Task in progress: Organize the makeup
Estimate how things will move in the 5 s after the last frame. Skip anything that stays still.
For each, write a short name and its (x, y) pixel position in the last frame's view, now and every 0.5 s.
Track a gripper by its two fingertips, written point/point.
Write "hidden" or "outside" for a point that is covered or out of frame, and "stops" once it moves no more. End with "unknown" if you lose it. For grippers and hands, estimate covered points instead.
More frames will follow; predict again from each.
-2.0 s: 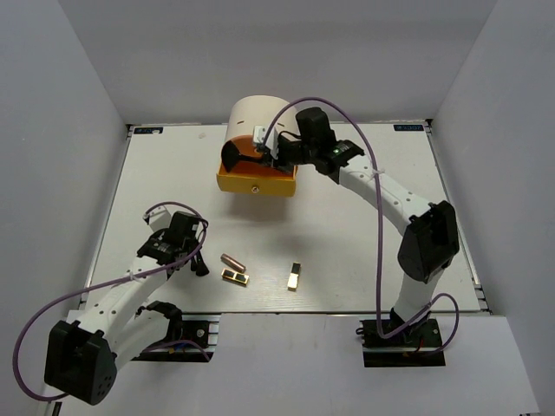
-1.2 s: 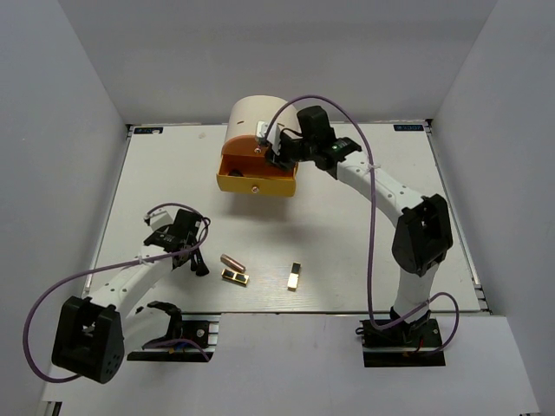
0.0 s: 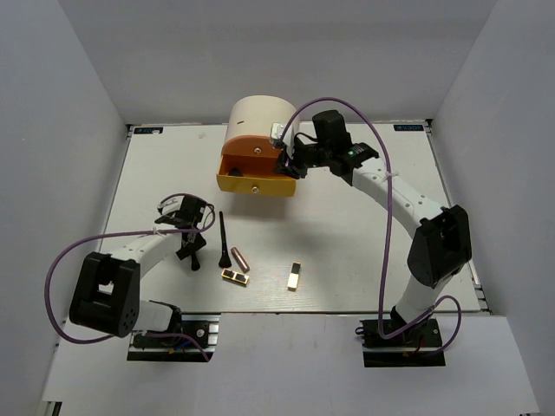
slim black makeup brush: (192, 245) (192, 242) (201, 176) (225, 148) (247, 150) (260, 158) (268, 163) stops
robot's left gripper: (186, 253)/(195, 247) (193, 244)/(194, 243) (199, 178)/(200, 177) (228, 151)/(228, 150) (253, 150)/(253, 148) (260, 158)/(260, 155) (259, 158)/(259, 153) (222, 160)/(229, 150) (165, 206)/(183, 189) (155, 227)/(171, 209) (152, 234)/(167, 215)
robot's right gripper: (273, 171)/(274, 165) (273, 175)/(274, 166) (277, 173)/(278, 167) (292, 150)/(294, 148) (297, 145)/(299, 143) (302, 145)/(303, 143) (301, 147)/(303, 145) (290, 196)/(285, 179) (242, 239)/(233, 230) (228, 244)/(218, 238) (233, 246)/(223, 242)

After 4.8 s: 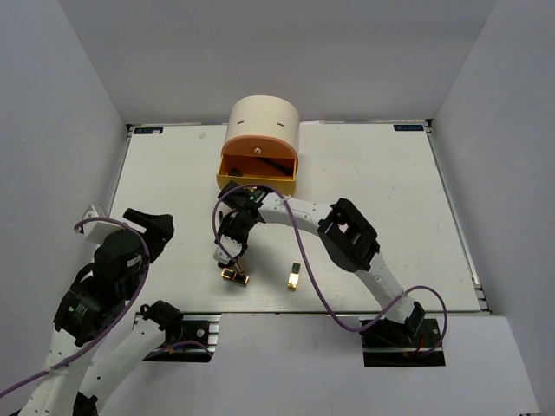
black brush with flared head: (224, 240) (224, 240) (224, 240) (224, 240) (224, 240) (224, 240) (224, 240) (213, 233) (242, 182) (253, 172) (259, 169)
robot's left gripper: (153, 233)/(169, 215) (152, 234)/(167, 216) (173, 238)/(187, 226) (203, 246)/(221, 233) (216, 240)/(222, 236) (219, 244)/(229, 240) (217, 240)/(224, 237) (208, 235)/(211, 233) (241, 181)/(243, 182) (256, 145)/(258, 148) (254, 158)/(255, 161)
robot's right gripper: (228, 244)/(218, 239) (235, 247)/(225, 243) (230, 245)/(221, 239) (243, 223)/(238, 212) (274, 205)/(274, 205) (292, 199)/(292, 196) (299, 195)/(299, 193) (298, 199)/(301, 189) (299, 194)/(301, 185) (303, 192)/(306, 183) (310, 188)/(313, 180)

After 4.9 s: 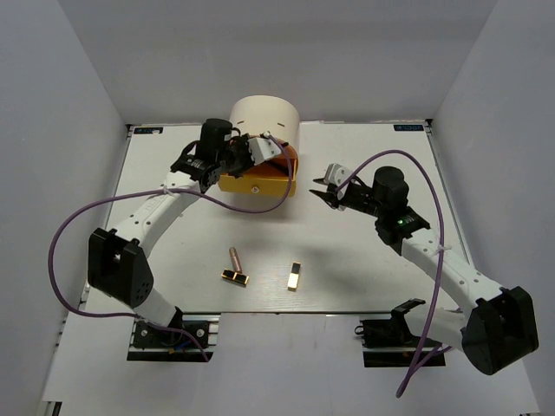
yellow drawer: (257, 177) (257, 177) (257, 177) (257, 176) (258, 168) (259, 163) stops
robot's left gripper: (255, 155)/(256, 158) (250, 150)/(256, 170) (234, 126)/(246, 138) (203, 198)/(223, 191) (202, 214)/(220, 202) (207, 218)/(222, 205) (227, 208)/(236, 199) (255, 197)/(258, 192) (261, 184)/(265, 177) (263, 183)/(265, 179) (258, 203)/(260, 200)
robot's right gripper: (309, 189)/(313, 180) (309, 192)/(314, 178) (299, 190)/(299, 190) (276, 194)/(276, 194) (268, 179)/(268, 179) (267, 167)/(267, 167) (268, 181)/(269, 177) (295, 181)/(295, 181) (308, 178)/(308, 178) (310, 177)/(310, 177) (306, 183)/(307, 180)

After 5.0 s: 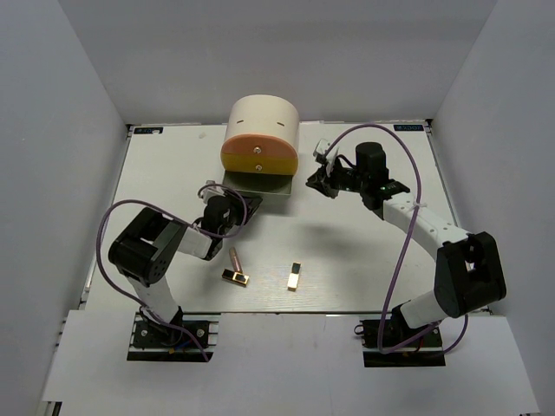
gold and black lipstick: (294, 276) (294, 276) (294, 276) (294, 276) (292, 275) (276, 249) (264, 208) (262, 184) stops
robot's left gripper: (259, 203)/(261, 199) (257, 206)/(265, 192) (242, 202)/(253, 189) (213, 228)/(227, 214) (207, 250)/(223, 235) (211, 254)/(225, 236) (218, 259)/(229, 240) (223, 272)/(234, 251) (224, 279)/(235, 258) (226, 282)/(237, 265) (228, 278)/(237, 266)
robot's right gripper: (306, 183)/(307, 180) (302, 209)/(303, 190) (316, 256)/(302, 238) (301, 274)/(285, 261) (295, 278)/(286, 271) (285, 266)/(280, 260) (261, 204)/(261, 197) (267, 183)/(268, 176) (268, 188)/(270, 174) (272, 182)/(274, 171) (274, 191)/(276, 181)

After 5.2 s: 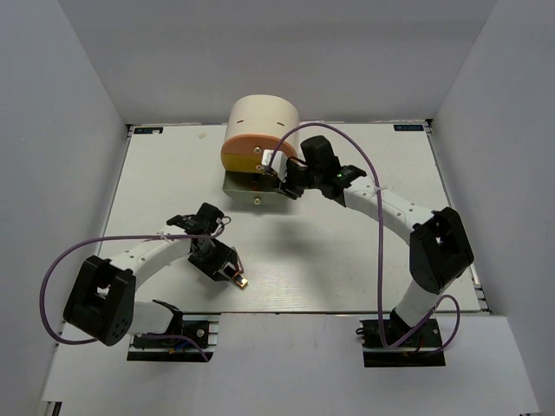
rose-gold lipstick tube: (238, 260) (238, 259) (238, 259) (236, 260) (236, 260) (238, 259) (238, 259) (238, 257) (242, 254) (253, 253) (268, 253)
black lipstick with gold trim: (235, 277) (234, 279) (234, 273) (243, 223) (250, 183) (258, 186) stops
robot's left gripper: (228, 279)/(237, 267) (226, 285)/(236, 274) (229, 280)/(234, 274) (239, 216)/(244, 210) (244, 179)/(247, 173) (244, 180)/(250, 166) (226, 178)/(233, 168) (186, 221)/(193, 212) (175, 236)/(183, 226) (174, 240)/(182, 229) (204, 225)/(204, 225)
robot's right gripper: (274, 190)/(276, 180) (274, 191)/(276, 181) (275, 193)/(277, 184) (287, 185)/(287, 185) (295, 186)/(295, 186) (295, 193)/(297, 187) (286, 236)/(283, 211) (243, 265)/(243, 257) (223, 259)/(229, 251) (224, 268)/(228, 260) (236, 214)/(236, 214)

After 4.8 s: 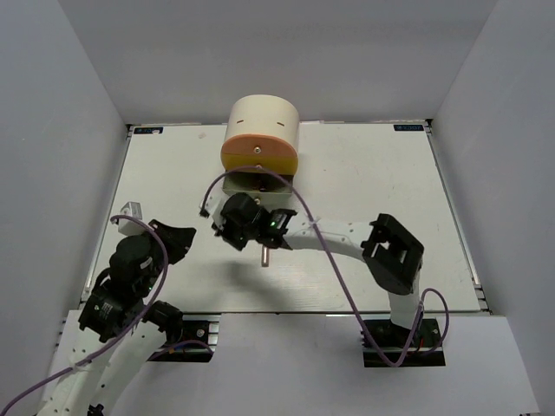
rose-gold lipstick tube: (265, 253) (275, 253) (282, 253) (286, 252) (286, 252) (275, 219) (261, 191) (255, 177) (257, 183) (258, 185) hidden
robot's left gripper: (193, 229)/(193, 228) (242, 235)/(251, 230) (268, 234)/(285, 229) (284, 249)/(302, 248) (285, 254)/(290, 254) (279, 236)/(284, 235) (255, 195)/(258, 190) (252, 177)/(254, 172) (255, 176)/(258, 164) (241, 177)/(245, 173) (197, 227)/(209, 215)
robot's right gripper: (225, 238)/(225, 238) (279, 178)/(290, 170) (314, 153)/(324, 149) (327, 157)/(337, 154) (332, 158)/(342, 156) (334, 159)/(342, 157) (333, 161)/(341, 159) (335, 165)/(343, 163) (328, 169)/(338, 164) (299, 207)/(299, 207) (271, 203)/(271, 203)

